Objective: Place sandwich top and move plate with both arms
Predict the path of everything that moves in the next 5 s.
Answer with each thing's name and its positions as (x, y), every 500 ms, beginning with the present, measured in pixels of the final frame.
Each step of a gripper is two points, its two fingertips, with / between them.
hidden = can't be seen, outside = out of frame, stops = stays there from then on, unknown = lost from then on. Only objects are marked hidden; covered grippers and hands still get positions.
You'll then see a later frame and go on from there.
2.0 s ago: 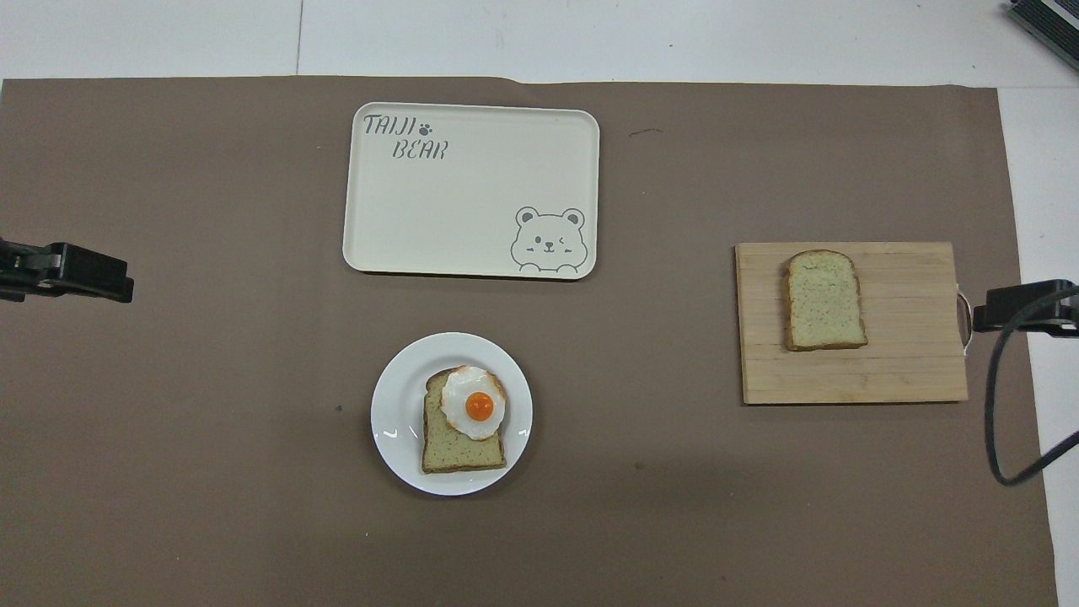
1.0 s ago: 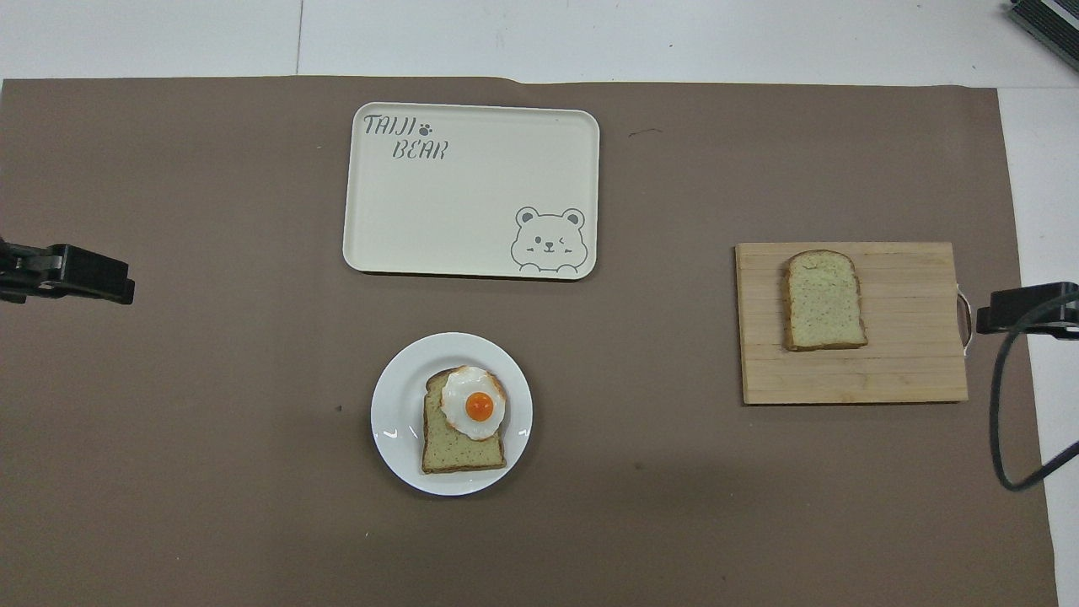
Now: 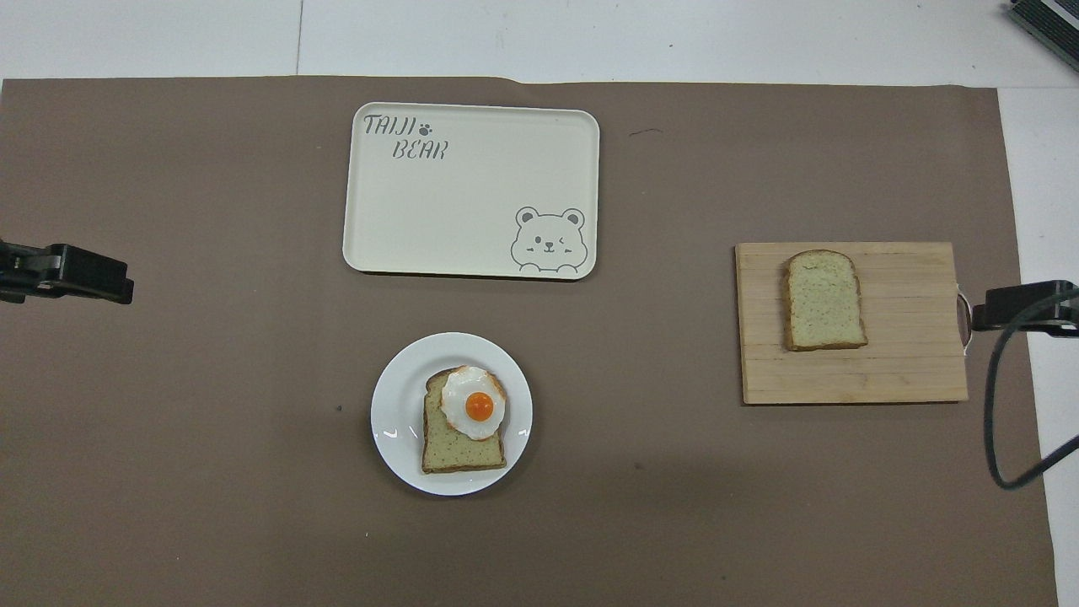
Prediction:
robot's right gripper: outside/(981, 319) outside/(981, 319) (1075, 334)/(974, 320) (1038, 314)/(943, 301) (988, 287)/(905, 286) (935, 275)/(869, 276) (906, 285)/(846, 288) (879, 299)/(827, 304) (872, 306)/(824, 310) (850, 307)/(830, 309) (844, 306)/(841, 306)

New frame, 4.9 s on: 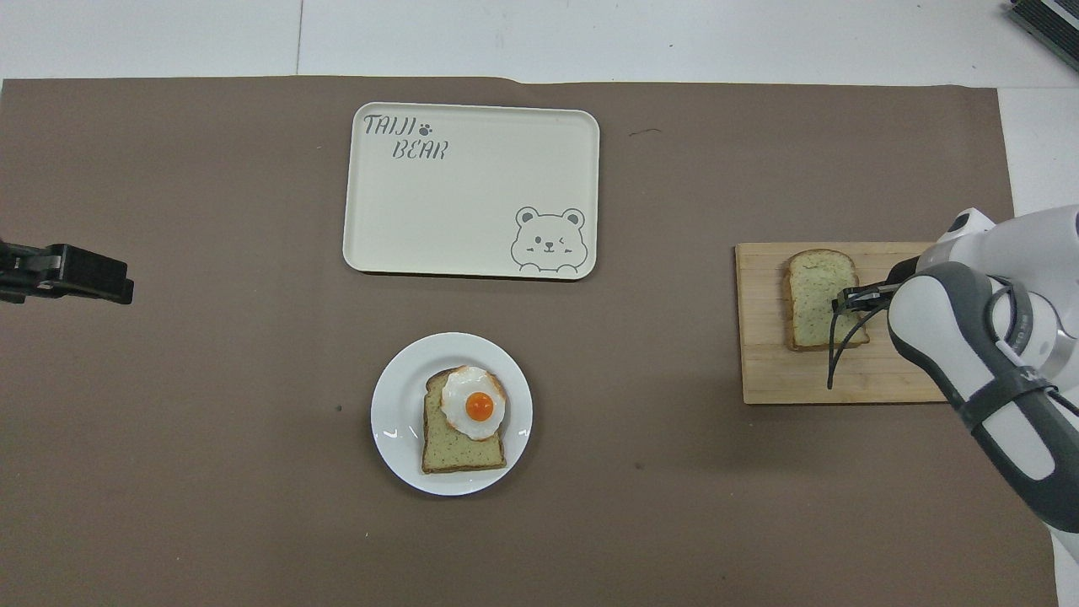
plain bread slice: (826, 300) (819, 300) (811, 297) (779, 297) (671, 313) (578, 344) (466, 389) (457, 413) stops
robot's right gripper: (847, 305)/(838, 306) (841, 305)/(838, 305) (835, 299)/(832, 299) (760, 305)/(757, 306) (660, 329)/(656, 329) (563, 363)/(559, 362) (498, 397)/(494, 397) (482, 421)/(478, 422) (488, 423)/(484, 424) (492, 422)/(481, 422) (530, 400)/(471, 400)

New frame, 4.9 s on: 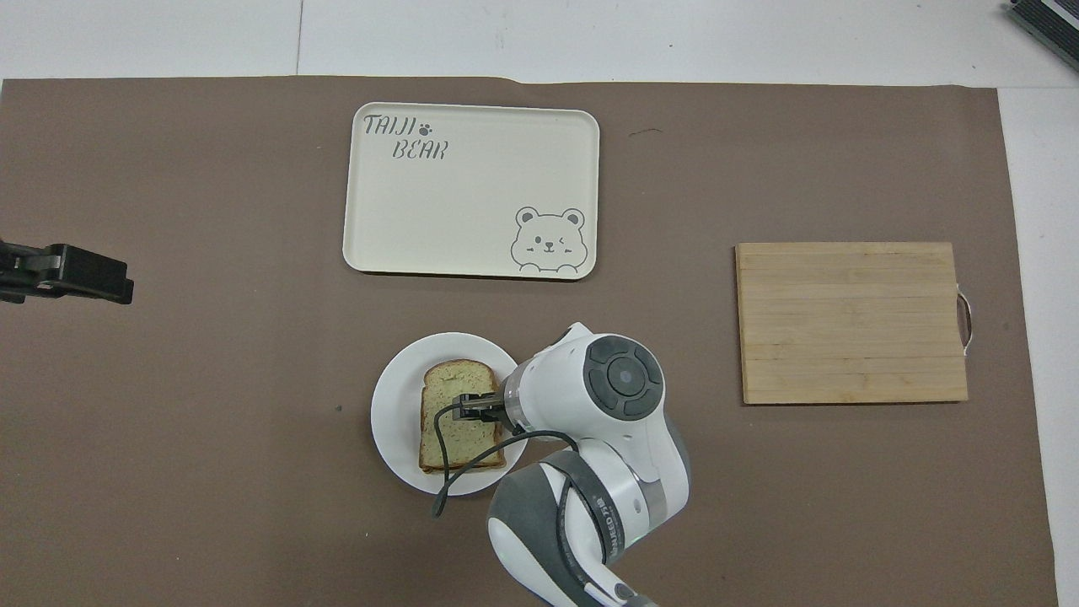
robot's left gripper: (111, 293)/(9, 293) (118, 293)/(16, 293) (151, 294)/(60, 295) (198, 317)/(131, 305) (240, 342)/(195, 326) (286, 361)/(253, 345) (318, 392)/(289, 380) (356, 412)/(330, 407) (388, 417)/(363, 415) (392, 418)/(385, 417) (390, 419)/(389, 419)
robot's right gripper: (516, 413)/(468, 414) (586, 342)/(524, 337) (673, 303)/(604, 297) (751, 282)/(675, 270) (857, 286)/(776, 265) (981, 294)/(888, 274) outside/(982, 295) (1073, 316)/(972, 301) outside/(1006, 309) outside/(1016, 313) outside/(1013, 315)

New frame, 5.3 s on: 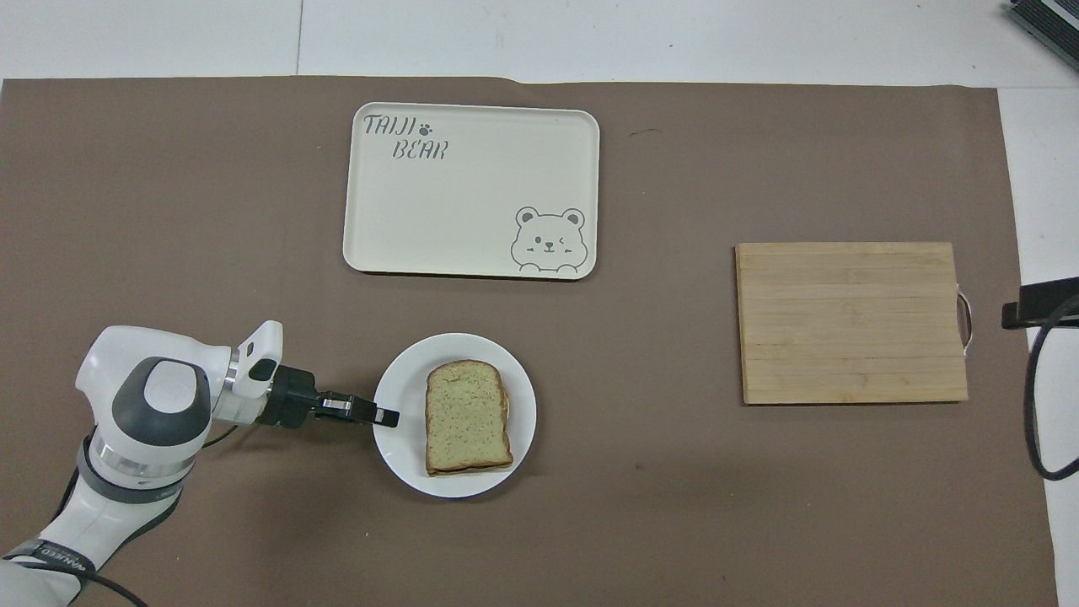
plain bread slice: (467, 416) (467, 414) (443, 351) (427, 306) (423, 263) (444, 218) (477, 194) stops
white round plate: (455, 415) (455, 414) (434, 351) (417, 306) (411, 263) (431, 218) (465, 193) stops
bread slice with egg: (469, 422) (469, 419) (446, 358) (430, 313) (427, 270) (447, 224) (479, 200) stops
fried egg: (477, 403) (477, 401) (457, 338) (441, 292) (436, 249) (456, 203) (488, 180) (496, 177) (492, 182) stops
robot's left gripper: (391, 420)/(390, 420) (384, 409)/(383, 409) (368, 351)/(367, 351) (344, 310)/(343, 310) (343, 246)/(342, 247) (385, 212)/(384, 213) (406, 202)/(405, 203) (412, 208)/(411, 209) (411, 207)/(410, 207) (411, 209)/(410, 210) (412, 201)/(400, 213)
robot's right gripper: outside/(1012, 317) outside/(1010, 317) outside/(1009, 316) outside/(1012, 303) outside/(1010, 303) outside/(1005, 299) stops

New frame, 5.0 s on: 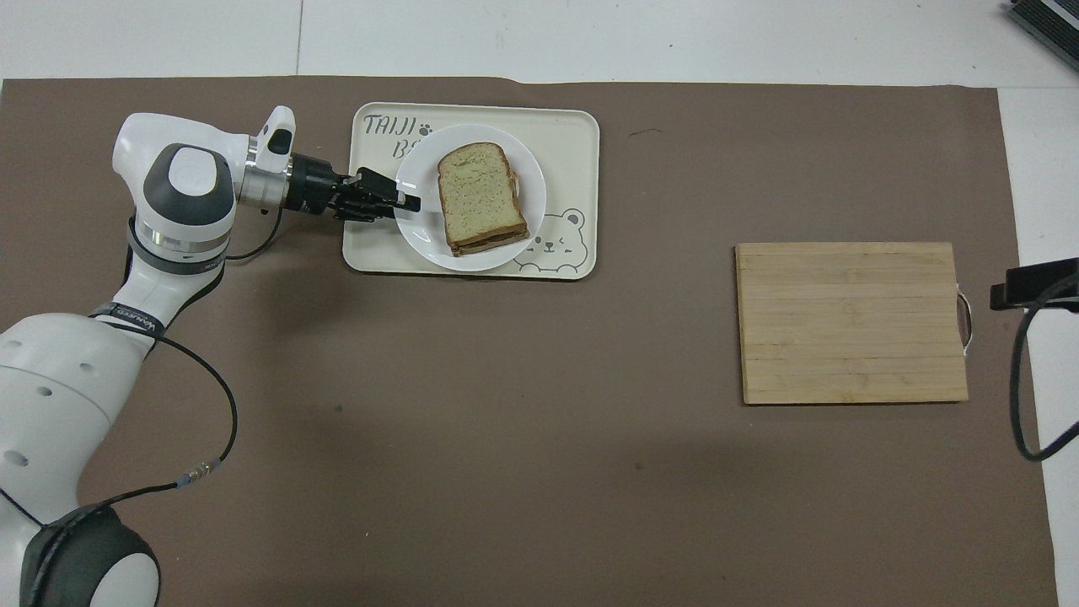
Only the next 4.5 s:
robot's left gripper: (411, 200)/(399, 212) (385, 179)/(354, 201) (333, 165)/(285, 186) (246, 176)/(182, 189) (175, 228)/(93, 234) (123, 275)/(29, 281) (107, 288)/(11, 292) (89, 296)/outside (85, 296)/outside (78, 295)/outside

